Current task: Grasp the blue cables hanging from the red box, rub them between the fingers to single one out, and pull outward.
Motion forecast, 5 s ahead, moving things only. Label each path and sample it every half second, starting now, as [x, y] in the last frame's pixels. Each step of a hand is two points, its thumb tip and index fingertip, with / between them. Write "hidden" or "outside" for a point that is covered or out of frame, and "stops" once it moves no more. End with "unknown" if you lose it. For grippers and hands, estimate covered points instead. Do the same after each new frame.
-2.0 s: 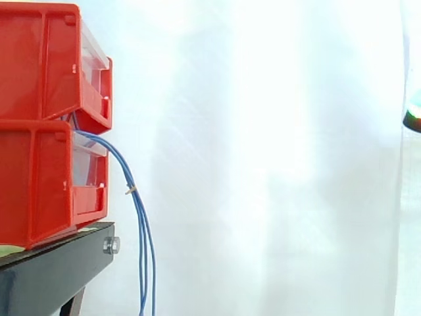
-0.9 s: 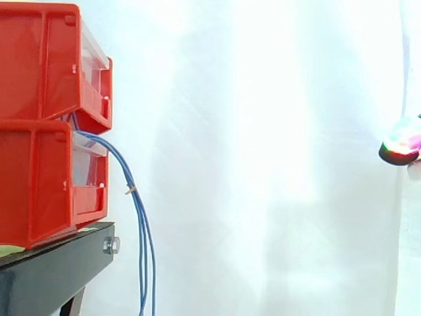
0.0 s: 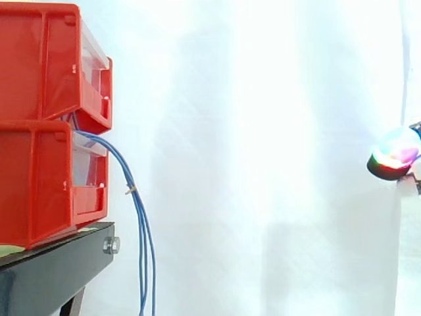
five-fingered robot hand: [420, 65]/[380, 149] [410, 106]/[355, 197] [360, 164]/[279, 251] [324, 161]/[239, 235] [268, 174]/[188, 251] [234, 188]/[157, 262] [216, 184]/[132, 255] [203, 196]/[116, 261] [205, 201]/[119, 253] [176, 225]/[93, 277] [182, 246]/[91, 296]

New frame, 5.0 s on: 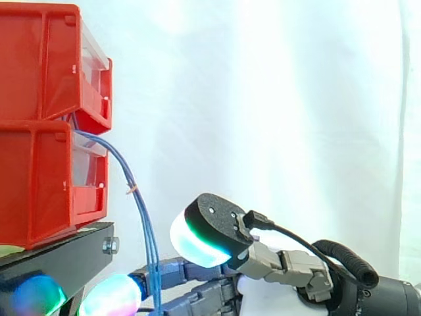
blue cable: [141, 204] [152, 201] [167, 198] [185, 189] [194, 188] [192, 174] [191, 167] [192, 168] [197, 166] [199, 157] [201, 151]
blue cable: [143, 203] [153, 200] [168, 196] [186, 187] [195, 187] [194, 173] [193, 166] [194, 166] [197, 164] [201, 155] [203, 149]
blue cable: [139, 205] [150, 203] [165, 199] [183, 190] [192, 189] [191, 176] [190, 168] [191, 169] [195, 167] [197, 159] [199, 153]
tan cable tie: [132, 190] [138, 184] [144, 177] [151, 166] [154, 165] [157, 156] [161, 152] [166, 152] [171, 149] [175, 139] [178, 137]
five-fingered robot hand: [182, 246]/[91, 296] [189, 229]/[104, 280] [199, 201]/[125, 252] [208, 166]/[143, 216] [214, 165]/[162, 202] [203, 143]/[157, 178] [195, 136]/[153, 165] [192, 147]/[157, 164] [190, 154]/[166, 161] [195, 138]/[169, 149] [187, 132]/[170, 142]

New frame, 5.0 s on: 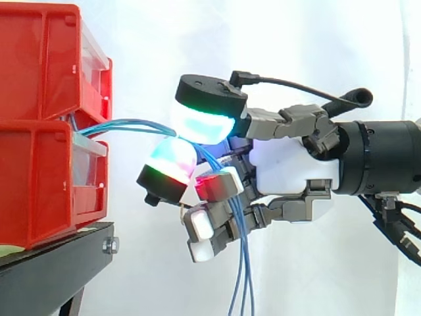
blue cable: [201, 151] [201, 150] [206, 148] [208, 150] [201, 160] [206, 169] [217, 170] [227, 169] [231, 164] [232, 157] [235, 148]
blue cable: [203, 149] [202, 149] [207, 147] [209, 149] [202, 159] [208, 168] [217, 169] [228, 167] [230, 163] [232, 157] [236, 148]
blue cable: [199, 153] [200, 152] [205, 150] [207, 152] [199, 161] [205, 170] [215, 171] [226, 170] [229, 163] [232, 156] [235, 149]
five-fingered robot hand: [187, 132]/[170, 142] [189, 134]/[172, 140] [196, 138]/[172, 136] [195, 134]/[173, 139] [199, 152]/[178, 156] [220, 192]/[189, 169] [227, 186]/[201, 171] [230, 167]/[212, 171] [237, 160]/[216, 166] [236, 151]/[216, 157] [220, 134]/[212, 145]

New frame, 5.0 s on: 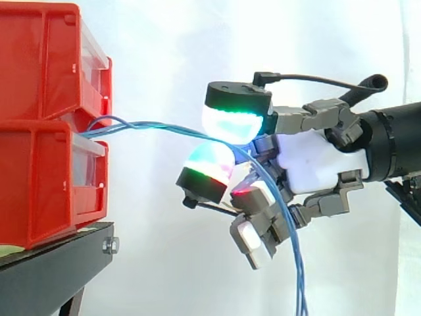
blue cable: [235, 149] [233, 151] [232, 153] [231, 153] [233, 152] [234, 150] [232, 151] [229, 154] [234, 158] [237, 159] [232, 167]
five-fingered robot hand: [220, 134]/[212, 145] [226, 141]/[214, 148] [232, 147]/[215, 151] [235, 149]/[216, 152] [232, 145]/[217, 151] [229, 140]/[217, 149] [228, 138]/[218, 151] [228, 139]/[219, 155] [226, 143]/[218, 153] [245, 147]/[222, 146] [247, 146]/[227, 148]

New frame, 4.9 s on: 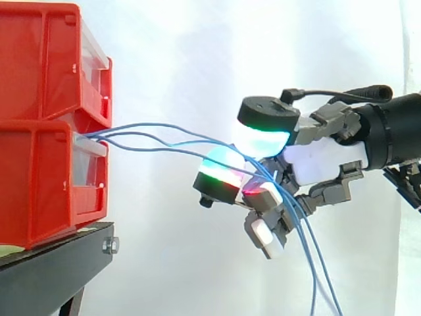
blue cable: [240, 153] [238, 147] [239, 144] [240, 141] [241, 138] [245, 142] [258, 141] [266, 137] [279, 147] [285, 171] [264, 211]
blue cable: [242, 154] [242, 149] [240, 150] [239, 151] [237, 152] [237, 157] [243, 154] [246, 149] [244, 162] [155, 208] [160, 203]
blue cable: [231, 168] [235, 164] [236, 163] [237, 162] [239, 161] [172, 203] [124, 213] [122, 212] [122, 212] [128, 211] [122, 212]
tan cable tie: [274, 176] [277, 174] [277, 171] [277, 169] [278, 167] [282, 169] [295, 166] [308, 158] [323, 172] [358, 194] [366, 242]
five-fingered robot hand: [249, 147]/[226, 149] [239, 139]/[230, 145] [243, 135]/[231, 143] [246, 131]/[233, 141] [250, 127]/[235, 139] [253, 136]/[242, 145] [263, 138]/[254, 143] [273, 135]/[265, 139] [289, 145]/[280, 149] [318, 169]/[315, 176] [324, 217]/[320, 223]

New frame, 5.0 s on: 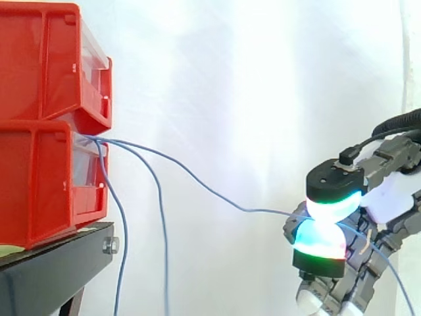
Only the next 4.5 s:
blue cable: [264, 211] [245, 189] [232, 172] [232, 186] stops
tan cable tie: [366, 242] [326, 228] [302, 219] [310, 242] stops
five-fingered robot hand: [324, 217]/[320, 223] [291, 195]/[282, 200] [271, 181]/[258, 185] [281, 200]/[264, 203] stops

